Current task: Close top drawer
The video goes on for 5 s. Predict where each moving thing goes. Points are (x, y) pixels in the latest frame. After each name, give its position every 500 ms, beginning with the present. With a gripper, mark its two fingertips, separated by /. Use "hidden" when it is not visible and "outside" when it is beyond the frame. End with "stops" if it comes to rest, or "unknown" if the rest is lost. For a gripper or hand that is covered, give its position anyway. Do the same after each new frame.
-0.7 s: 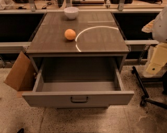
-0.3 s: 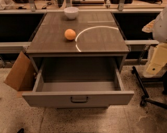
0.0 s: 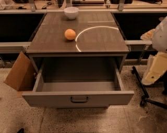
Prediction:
gray drawer with black handle: (79, 83) (79, 83) (79, 83) (79, 83) (79, 83) (79, 83) (79, 83) (79, 83) (79, 83) (79, 80) (79, 77)
robot gripper with yellow fingers: (141, 38)/(144, 83) (134, 58)/(138, 100) (131, 67)/(138, 109) (130, 74)/(139, 118) (127, 89)/(137, 126) (126, 102)/(131, 118) (124, 108)/(127, 114) (121, 108)/(123, 111) (118, 104)/(119, 107) (116, 99)/(117, 101) (113, 94)/(114, 97)

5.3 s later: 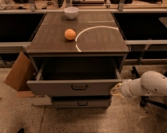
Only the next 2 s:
gray drawer with black handle: (79, 74) (79, 70) (79, 66) (79, 65) (79, 64)
robot gripper with yellow fingers: (111, 91)/(112, 94) (108, 85)/(109, 87) (105, 79)/(106, 82) (104, 76)/(105, 79) (102, 74)/(103, 76)

